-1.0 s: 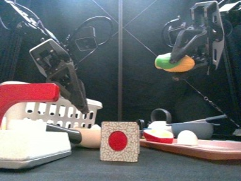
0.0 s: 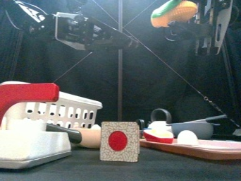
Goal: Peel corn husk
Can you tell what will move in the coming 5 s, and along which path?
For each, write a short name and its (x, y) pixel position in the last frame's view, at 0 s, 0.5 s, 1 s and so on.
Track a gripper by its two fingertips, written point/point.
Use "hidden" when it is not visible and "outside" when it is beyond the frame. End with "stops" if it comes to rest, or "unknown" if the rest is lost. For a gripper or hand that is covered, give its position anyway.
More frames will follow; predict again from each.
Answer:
yellow toy corn cob: (174, 14) (174, 30) (174, 34) (174, 37) (177, 35) (178, 37) (176, 41) (175, 44) (175, 44) (177, 43) (179, 43)
green toy corn husk: (166, 8) (165, 24) (165, 28) (164, 31) (167, 30) (168, 32) (167, 35) (166, 39) (166, 38) (167, 36) (169, 35)
robot's left gripper: (135, 38)/(127, 37) (139, 31)/(138, 37) (145, 29)/(141, 38) (152, 31)/(150, 42) (154, 31)/(152, 41) (154, 31)/(152, 40) (154, 23)/(151, 36) (155, 23)/(153, 38) (158, 28)/(156, 44) (159, 30)/(158, 46) (162, 31)/(161, 45)
robot's right gripper: outside/(175, 24) (175, 8)/(175, 43) (175, 11)/(176, 46) (174, 13)/(175, 49) (175, 13)/(176, 49) (172, 20)/(174, 55) (169, 26)/(173, 59) (170, 26)/(174, 60) (173, 24)/(176, 58) (174, 20)/(177, 56) (174, 20)/(177, 56)

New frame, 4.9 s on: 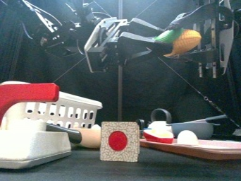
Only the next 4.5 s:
yellow toy corn cob: (178, 43) (180, 39) (174, 51) (159, 63) (153, 77) (149, 86) (149, 88) (149, 88) (148, 91) (148, 93)
green toy corn husk: (169, 36) (169, 31) (165, 42) (153, 54) (151, 66) (147, 75) (147, 77) (148, 75) (147, 72) (147, 70)
robot's left gripper: (162, 31)/(161, 45) (161, 31)/(161, 44) (159, 37)/(158, 50) (148, 49)/(148, 53) (147, 68)/(147, 62) (142, 80)/(145, 71) (143, 79)/(146, 71) (143, 79)/(146, 71) (143, 82)/(146, 75) (143, 82)/(146, 74)
robot's right gripper: (175, 20)/(177, 56) (175, 16)/(175, 53) (168, 14)/(170, 57) (177, 34)/(179, 67) (178, 43)/(172, 67) (163, 58)/(159, 76) (155, 63)/(152, 79) (152, 66)/(151, 82) (151, 71)/(150, 78) (150, 74)/(150, 76)

